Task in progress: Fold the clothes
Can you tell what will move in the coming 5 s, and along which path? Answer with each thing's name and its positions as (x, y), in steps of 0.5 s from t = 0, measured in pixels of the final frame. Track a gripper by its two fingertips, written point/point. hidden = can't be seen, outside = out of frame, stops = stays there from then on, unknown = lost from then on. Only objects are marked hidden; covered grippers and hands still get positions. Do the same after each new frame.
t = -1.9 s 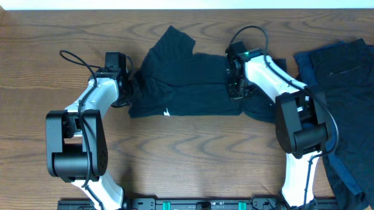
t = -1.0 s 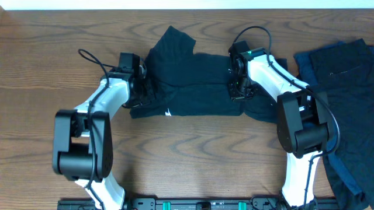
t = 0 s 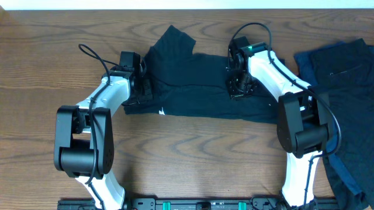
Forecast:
robot's left gripper: (141, 98)/(142, 98) (141, 98)/(142, 98) (141, 98)/(142, 98) (141, 98)/(142, 98) (141, 98)/(142, 98) (141, 98)/(142, 98) (134, 82)/(135, 82) (136, 51)/(137, 51) (141, 59)/(142, 59) (136, 66)/(137, 66) (127, 78)/(128, 78)
robot's right gripper: (238, 98)/(238, 98) (240, 96)/(240, 96) (246, 89)/(246, 89) (252, 85)/(252, 85) (253, 100)/(253, 100) (264, 91)/(264, 91) (276, 71)/(286, 73) (283, 68)/(312, 74) stops

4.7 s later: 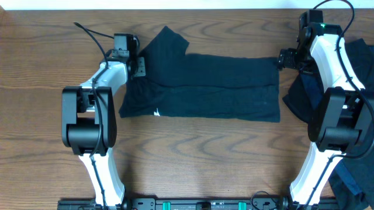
dark teal T-shirt: (197, 83) (195, 85) (193, 86) (193, 86) (195, 87) (199, 89) (203, 91) (203, 91) (203, 91) (203, 94) (202, 96)
robot's left gripper: (131, 70)/(132, 70) (127, 82)/(127, 82) (117, 67)/(117, 67) (120, 75)/(120, 75) (120, 75)/(120, 75) (121, 77)/(121, 77) (124, 97)/(124, 97) (135, 119)/(135, 118) (136, 124)/(136, 124) (135, 133)/(136, 133) (129, 112)/(129, 111)
robot's right gripper: (283, 68)/(311, 74) (283, 68)/(311, 74) (283, 68)/(311, 74) (277, 77)/(278, 77) (256, 105)/(256, 105) (261, 115)/(261, 115) (269, 119)/(269, 119) (269, 119)/(269, 119) (267, 87)/(272, 88) (266, 81)/(274, 83) (265, 78)/(275, 80)

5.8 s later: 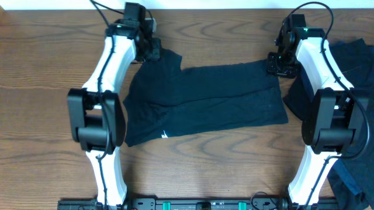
robot's left gripper: (149, 55)/(157, 55) (146, 60)/(155, 62) (141, 62)/(148, 63) (137, 57)/(150, 59) (138, 58)/(151, 59) (138, 58)/(151, 59) (139, 57)/(151, 58) (139, 57)/(152, 58) (140, 56)/(153, 57) (143, 57)/(153, 57) (143, 57)/(153, 57)
robot's right gripper: (269, 73)/(280, 75) (269, 72)/(280, 74) (268, 72)/(280, 74) (267, 67)/(282, 67) (267, 64)/(282, 64) (266, 64)/(282, 63) (264, 68)/(279, 66) (263, 66)/(279, 64) (264, 65)/(275, 63) stops

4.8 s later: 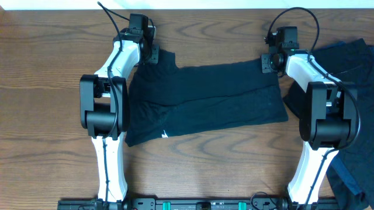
robot's left gripper: (143, 57)/(153, 57) (147, 57)/(150, 57) (145, 57)/(153, 58) (139, 52)/(152, 52) (132, 55)/(147, 55) (134, 58)/(150, 57) (136, 60)/(151, 60) (141, 61)/(145, 61) stops
robot's right gripper: (265, 63)/(275, 62) (269, 62)/(269, 62) (268, 63)/(270, 63) (268, 63)/(277, 63) (268, 63)/(277, 63) (268, 63)/(277, 63) (268, 63)/(277, 63) (268, 64)/(275, 64) (267, 65)/(281, 64) (268, 64)/(279, 64) (272, 63)/(272, 63)

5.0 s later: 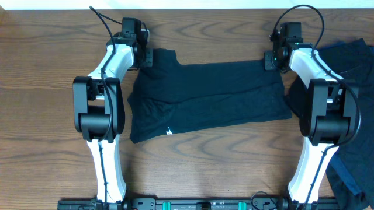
dark teal T-shirt: (205, 95) (205, 95) (205, 103) (206, 110) (206, 111) (206, 111) (206, 111) (206, 111) (201, 106) (195, 100) (193, 100)
robot's left gripper: (143, 61)/(143, 61) (140, 57)/(141, 57) (135, 71)/(135, 71) (133, 96)/(134, 95) (134, 119)/(134, 119) (128, 124)/(141, 121) (137, 106)/(142, 104) (144, 128)/(148, 127) (141, 116)/(146, 115) (130, 111)/(135, 110) (128, 92)/(132, 90)
robot's right gripper: (272, 63)/(272, 63) (272, 63)/(272, 63) (278, 72)/(278, 72) (278, 86)/(278, 86) (279, 98)/(279, 98) (269, 99)/(288, 102) (262, 82)/(262, 82) (249, 99)/(249, 99) (245, 95)/(245, 95) (241, 90)/(241, 90) (222, 79)/(223, 79)

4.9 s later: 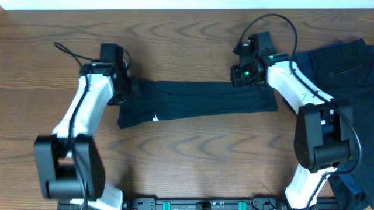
robot's left gripper: (128, 97)/(132, 95) (132, 95)/(136, 94) (132, 96)/(136, 95) (128, 98)/(140, 93) (122, 100)/(147, 91) stops
robot's right gripper: (230, 78)/(231, 77) (199, 85)/(199, 85) (196, 92)/(197, 92) (200, 100)/(200, 100) (205, 108)/(208, 107) (202, 111)/(224, 106) stops

